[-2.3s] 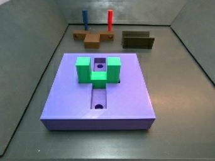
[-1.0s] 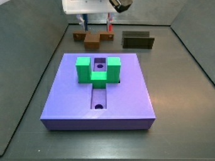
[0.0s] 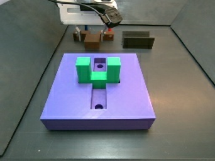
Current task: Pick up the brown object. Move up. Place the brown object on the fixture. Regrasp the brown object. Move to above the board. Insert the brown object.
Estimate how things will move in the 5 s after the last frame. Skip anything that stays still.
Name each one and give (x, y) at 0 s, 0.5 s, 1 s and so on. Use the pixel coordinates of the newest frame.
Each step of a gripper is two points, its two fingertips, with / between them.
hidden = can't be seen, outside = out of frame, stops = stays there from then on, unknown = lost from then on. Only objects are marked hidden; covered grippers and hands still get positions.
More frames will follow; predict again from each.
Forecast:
brown T-shaped block: (93, 38) (93, 38) (93, 38) (92, 38) (91, 37) (91, 36) (91, 29) (97, 23) (107, 20) (117, 21) (127, 21)
gripper: (101, 40)/(81, 40) (101, 43)/(81, 43) (97, 46)/(85, 45) (94, 45)/(86, 45) (94, 45)/(85, 45) (94, 44)/(85, 44) (93, 33)/(83, 33) (101, 29)/(92, 29) (111, 25)/(101, 25) (122, 23)/(112, 24) (133, 21)/(123, 22)

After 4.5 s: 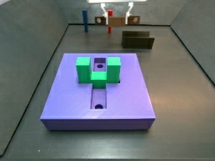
brown T-shaped block: (117, 21) (127, 21) (135, 20) (139, 23) (139, 26) (139, 29) (139, 33) stops
gripper: (122, 23)/(112, 24) (133, 21)/(123, 22) (143, 16)/(132, 17) (147, 21)/(136, 21) (146, 25)/(136, 26) (146, 31)/(136, 31) (146, 32)/(136, 32) (145, 33)/(135, 34) (145, 34)/(135, 34) (148, 31)/(138, 32) (155, 30)/(132, 32)

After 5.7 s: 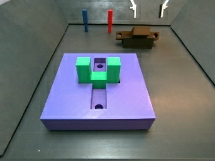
gripper: (160, 16)/(136, 18) (163, 15)/(139, 16) (163, 13)/(139, 14) (161, 12)/(137, 13) (154, 19)/(132, 19) (152, 21)/(130, 23) (150, 23)/(129, 24) (152, 25)/(131, 26) (151, 29)/(130, 30) (151, 31)/(130, 32) (150, 33)/(129, 34)

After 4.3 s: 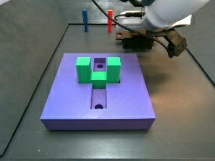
brown T-shaped block: (138, 34) (138, 34) (138, 34) (138, 34) (138, 34) (138, 33) (140, 22) hidden hidden hidden hidden
gripper: (150, 30)/(130, 31) (151, 32)/(130, 33) (150, 33)/(129, 34) (144, 33)/(135, 34) (144, 34)/(135, 34) (144, 32)/(135, 32) (146, 25)/(137, 25) outside outside outside outside

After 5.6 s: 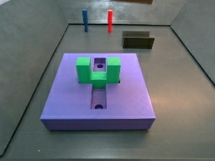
brown T-shaped block: (132, 0) (118, 9) (107, 17) (104, 24) (102, 33) (99, 46) (96, 55) (94, 61) (94, 65) (99, 66) (103, 66)
gripper: outside outside outside outside (101, 11)/(100, 5) (97, 30)/(100, 23) (95, 40)/(98, 32) (94, 46)/(96, 38) (94, 50)/(96, 42) (99, 50)/(100, 42) (104, 52)/(105, 43)

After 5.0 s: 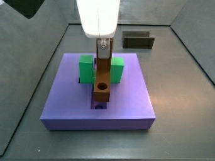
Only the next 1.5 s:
brown T-shaped block: (103, 66) (96, 70) (97, 72) (98, 74)
gripper: (104, 52)/(105, 43) (97, 56)/(99, 47) (96, 58)/(98, 49) (99, 59)/(100, 50)

